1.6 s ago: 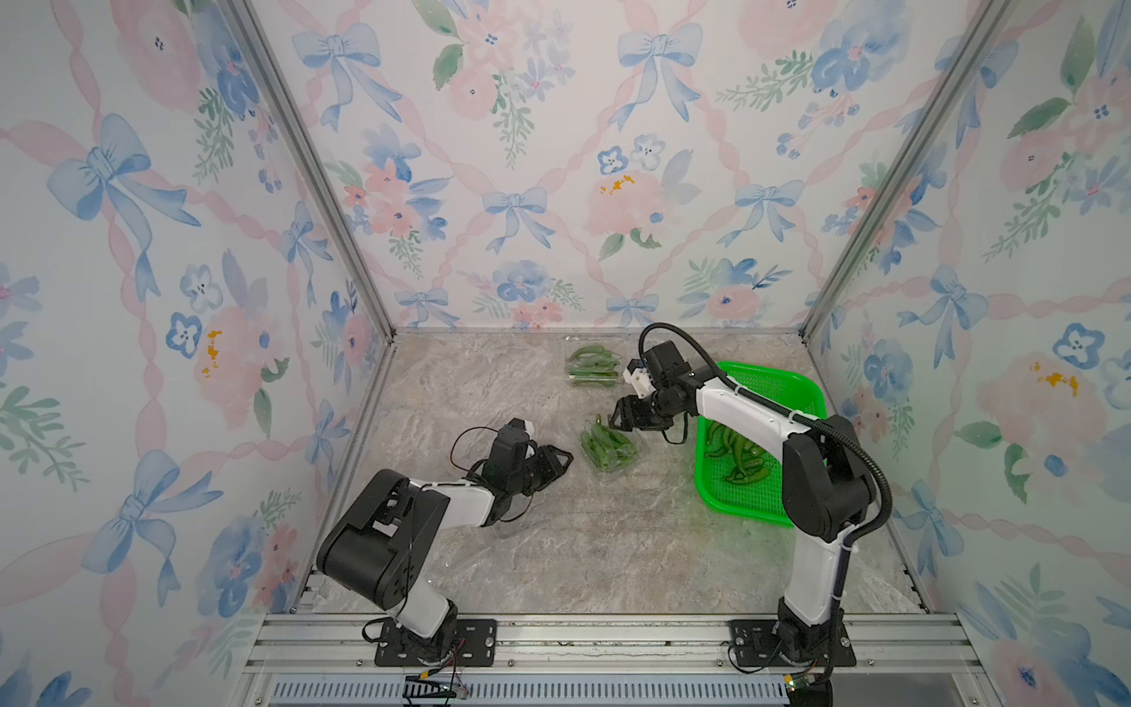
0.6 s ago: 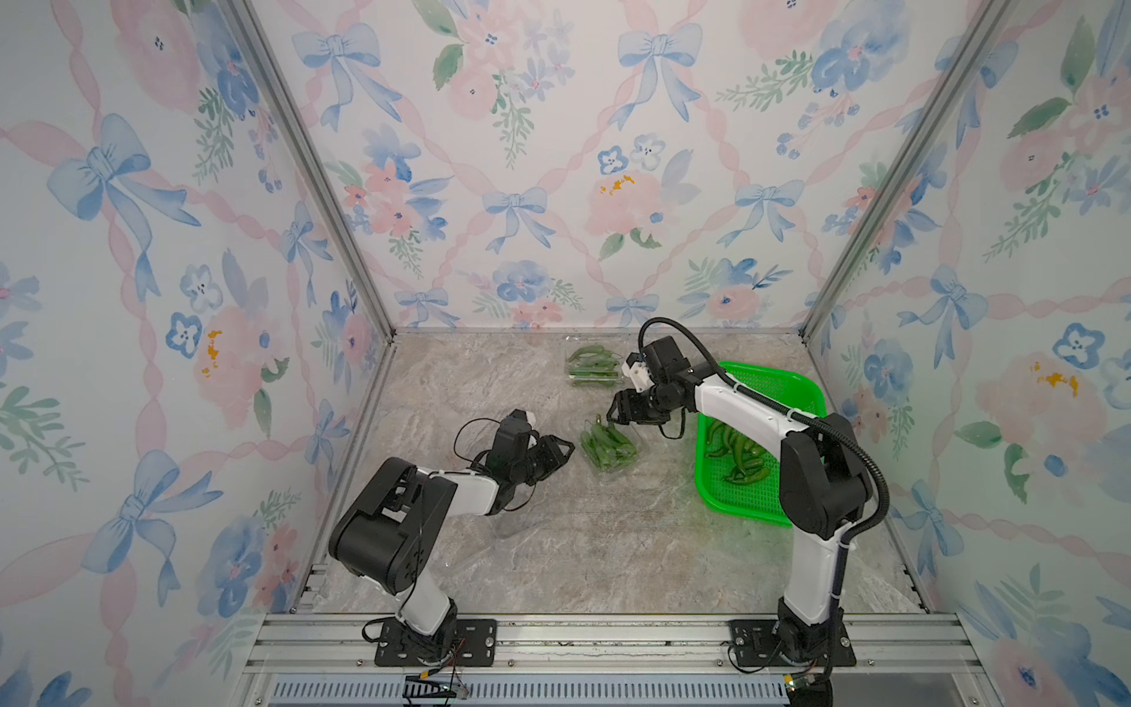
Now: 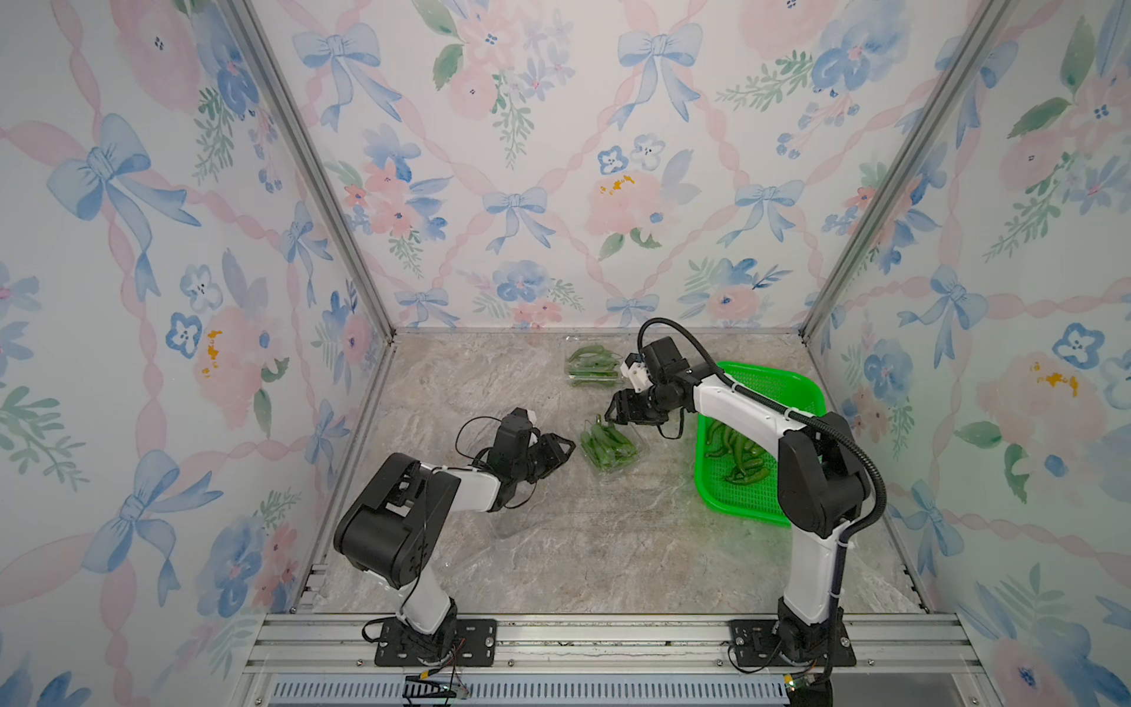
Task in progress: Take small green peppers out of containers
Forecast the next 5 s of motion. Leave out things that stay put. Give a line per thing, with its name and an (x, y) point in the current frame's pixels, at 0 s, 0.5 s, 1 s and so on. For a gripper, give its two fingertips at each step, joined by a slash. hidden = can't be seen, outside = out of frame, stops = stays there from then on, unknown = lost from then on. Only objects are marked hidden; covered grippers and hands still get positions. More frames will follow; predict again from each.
robot's right gripper: (606, 418)/(628, 419) (605, 417)/(627, 418) (605, 417)/(626, 418) (601, 422)/(622, 423) (599, 423)/(619, 424) (625, 408)/(649, 409) (582, 452)/(607, 442) (570, 467)/(594, 456) (573, 458)/(592, 449) stops

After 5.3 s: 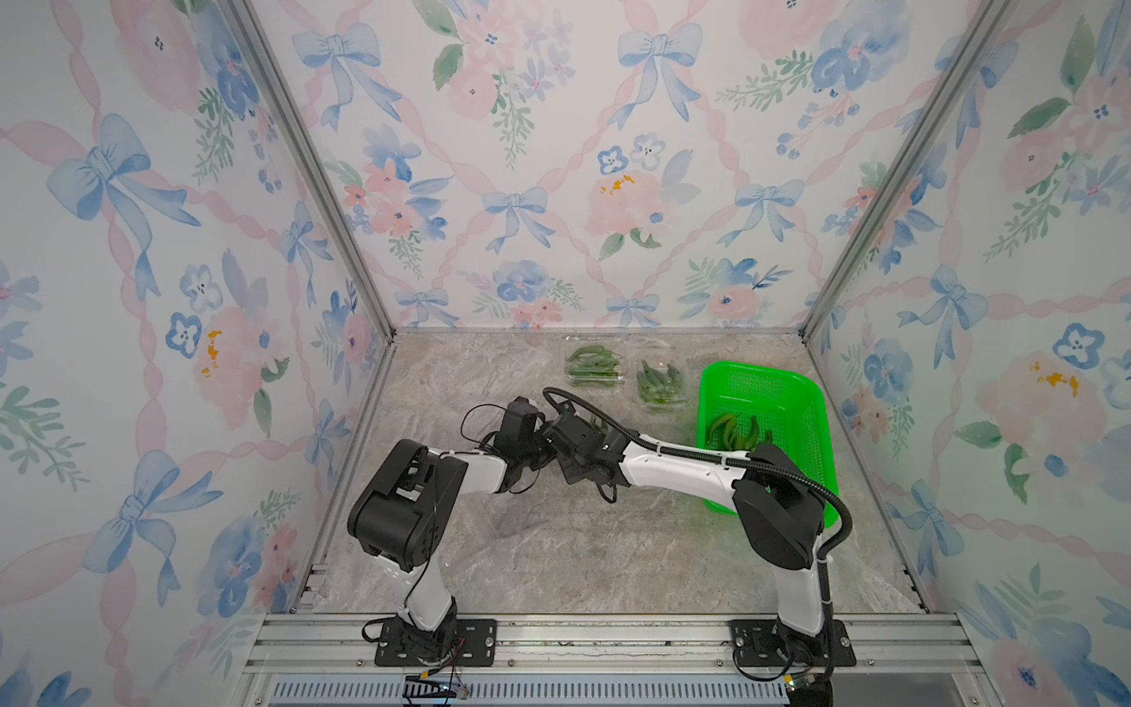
robot's left gripper: (568, 440)/(570, 439) (568, 440)/(569, 439) (569, 441)/(570, 439) (572, 442)/(574, 441) (572, 442)/(574, 440) (570, 444)/(574, 441) (566, 446)/(572, 443) (562, 448)/(569, 443) (554, 447)/(563, 441) (548, 450)/(558, 444) (543, 455)/(553, 449)
robot's right gripper: (574, 456)/(585, 451) (579, 452)/(586, 449) (585, 448)/(585, 448) (596, 435)/(597, 434) (609, 417)/(611, 416) (619, 404)/(637, 400) (627, 402)/(654, 399) (658, 408)/(688, 408) (637, 419)/(663, 416) (590, 434)/(606, 430) (584, 440)/(599, 436)

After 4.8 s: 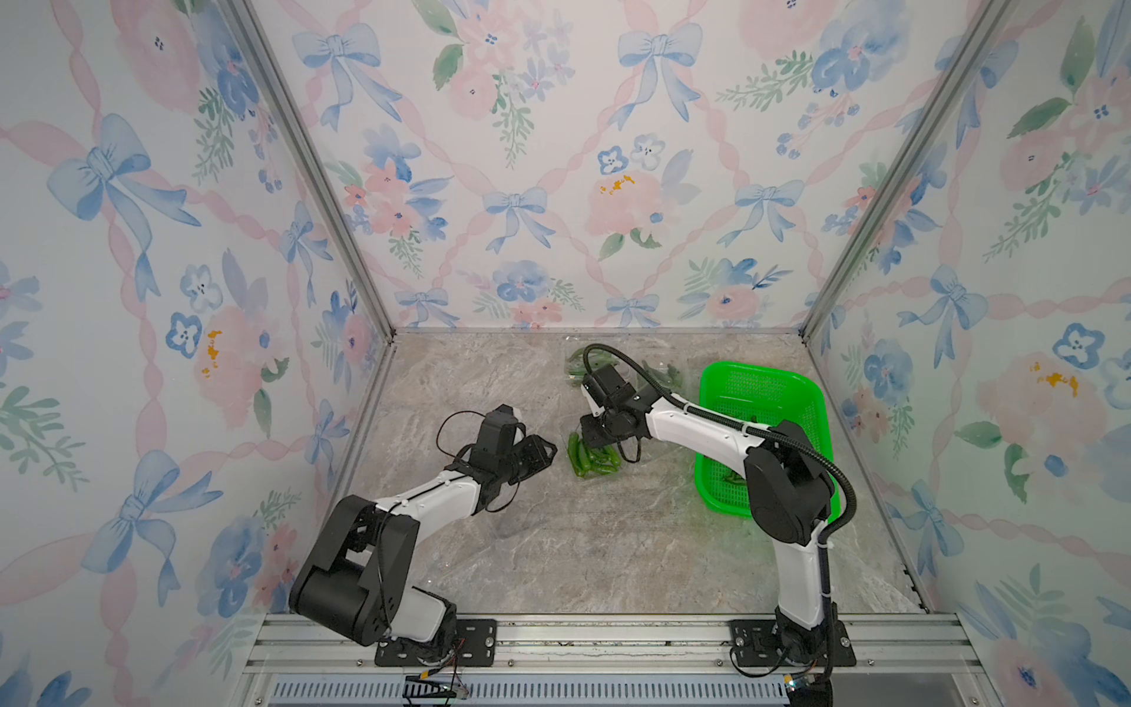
small green pepper: (588, 445) (588, 447) (587, 449) (630, 449) (684, 449) (738, 449) (747, 455) (746, 460) hidden hidden hidden
robot's left gripper: (545, 455)/(556, 449) (540, 458)/(550, 451) (538, 457)/(548, 450) (538, 454)/(548, 448) (570, 418)/(583, 413) (663, 419)/(678, 420) (674, 430)/(690, 433) (584, 423)/(599, 420) (558, 436)/(573, 432) (558, 437)/(573, 432) (545, 440)/(560, 435)
robot's right gripper: (584, 436)/(600, 432) (584, 442)/(597, 438) (585, 447)/(592, 445) (591, 438)/(597, 436) (654, 409)/(661, 409) (760, 435)/(767, 438) (751, 452)/(774, 463) (678, 410)/(699, 412) (593, 439)/(608, 435) (579, 451)/(592, 447) (575, 457)/(587, 454)

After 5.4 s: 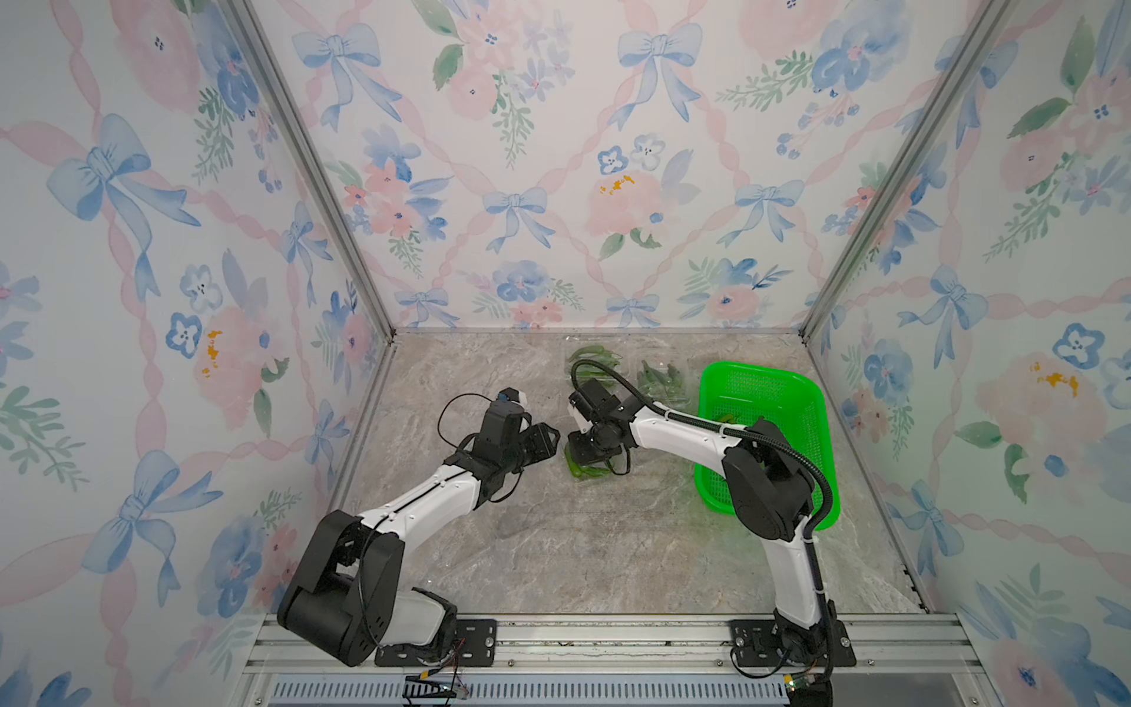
small green pepper: (574, 454) (579, 453) (647, 438) (732, 421) (762, 461) (762, 477) (762, 490) hidden hidden hidden hidden
robot's left gripper: (544, 440)/(558, 434) (543, 440)/(558, 434) (547, 429)/(562, 424) (627, 415)/(642, 413) (666, 428)/(681, 428) (619, 426)/(634, 424) (553, 434)/(568, 429) stops
robot's right gripper: (573, 458)/(582, 456) (577, 456)/(584, 454) (600, 422)/(606, 421) (724, 393)/(731, 395) (744, 429)/(754, 434) (714, 430)/(733, 436) (603, 440)/(616, 437) (593, 446)/(607, 442) (595, 451)/(609, 445) stops

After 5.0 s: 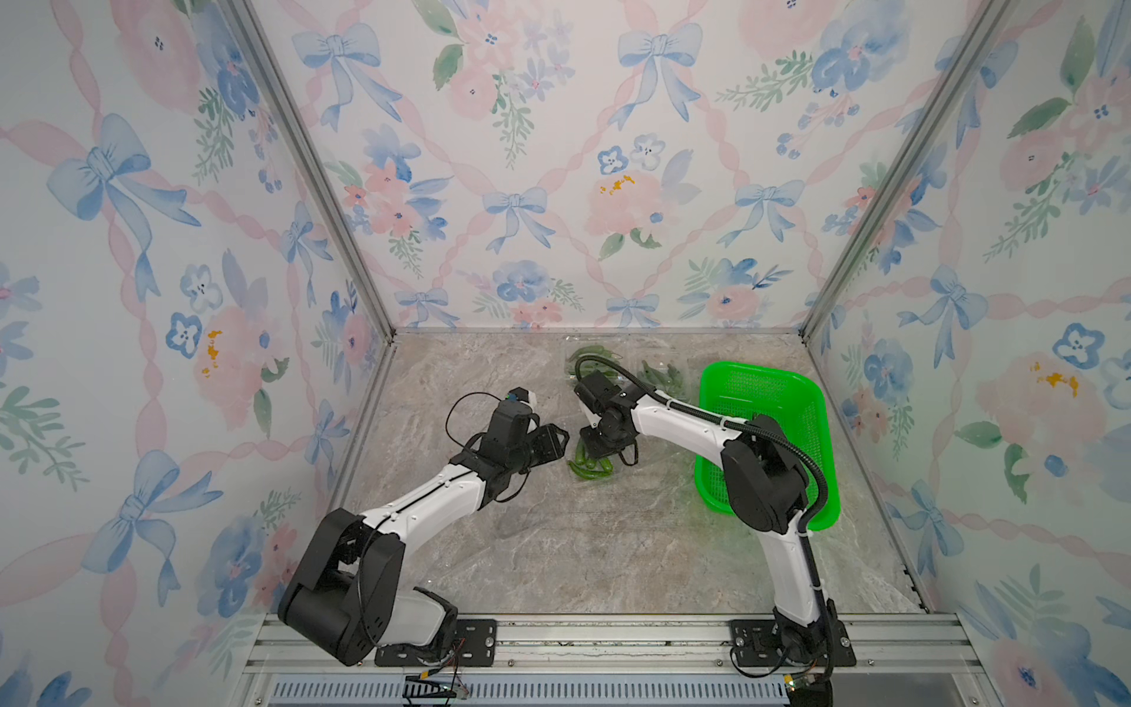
small green pepper: (588, 468) (616, 451) (643, 434) (690, 419) (744, 427) (750, 442) (749, 445) hidden hidden hidden hidden
robot's left gripper: (554, 441)/(568, 436) (556, 434)/(571, 429) (562, 424)/(576, 419) (614, 410)/(629, 408) (679, 422)/(694, 421) (675, 432)/(691, 432) (592, 420)/(607, 416) (551, 432)/(566, 426) stops
robot's right gripper: (595, 451)/(601, 449) (596, 438)/(602, 436) (609, 421)/(615, 420) (703, 387)/(710, 388) (759, 400)/(764, 403) (734, 417)/(751, 427) (654, 425)/(670, 428) (593, 447)/(604, 449) (582, 444)/(594, 445) (588, 450)/(601, 451) (589, 454)/(595, 454)

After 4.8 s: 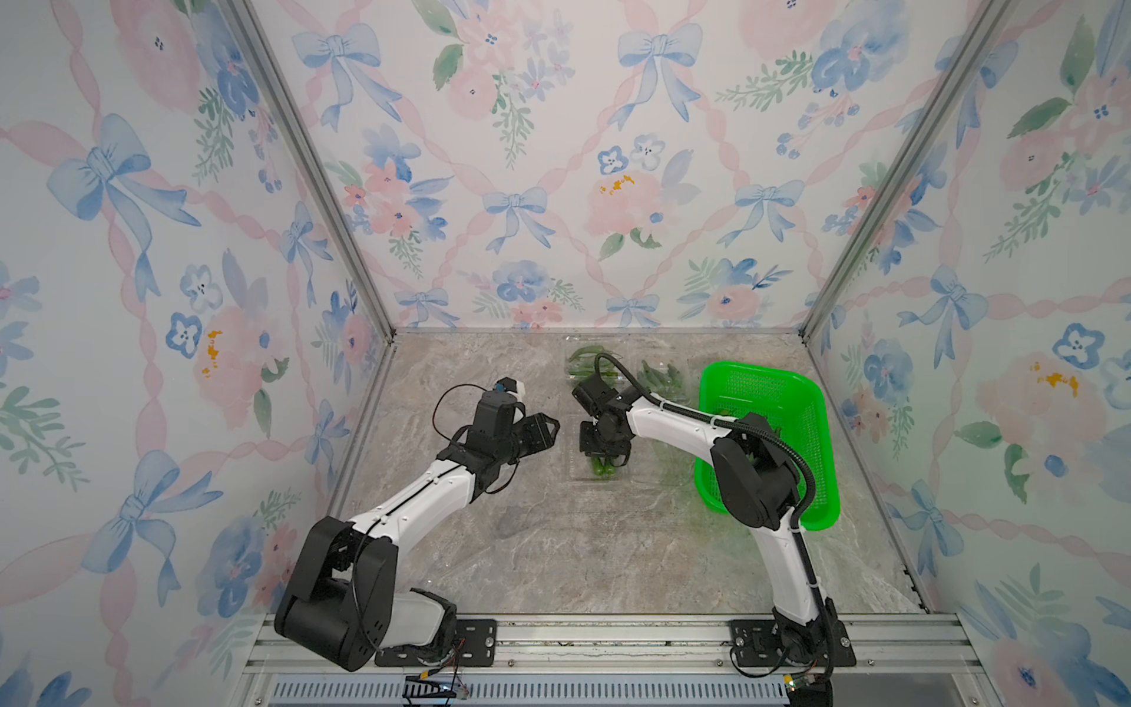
clear plastic clamshell container: (596, 456) (597, 456) (597, 448) (596, 458) (596, 458) (596, 458) (591, 475) (537, 467) (489, 451) (470, 444) (470, 444)
small green pepper: (603, 456) (603, 455) (607, 434) (707, 406) (761, 449) (763, 468) stops
robot's left gripper: (543, 430)/(558, 425) (543, 431)/(558, 426) (548, 427)/(563, 422) (617, 410)/(633, 408) (670, 429)/(687, 429) (666, 438)/(683, 438) (631, 460)/(648, 459) (584, 449)/(600, 447) (549, 433)/(564, 429) (537, 426)/(551, 421) (550, 401)/(564, 396)
robot's right gripper: (588, 452)/(599, 453) (590, 454)/(596, 454) (589, 413)/(595, 414) (707, 381)/(713, 383) (774, 437)/(779, 440) (763, 448)/(786, 461) (763, 437)/(788, 450) (741, 436)/(766, 447) (698, 423)/(722, 429) (667, 358)/(688, 363) (666, 335)/(683, 341)

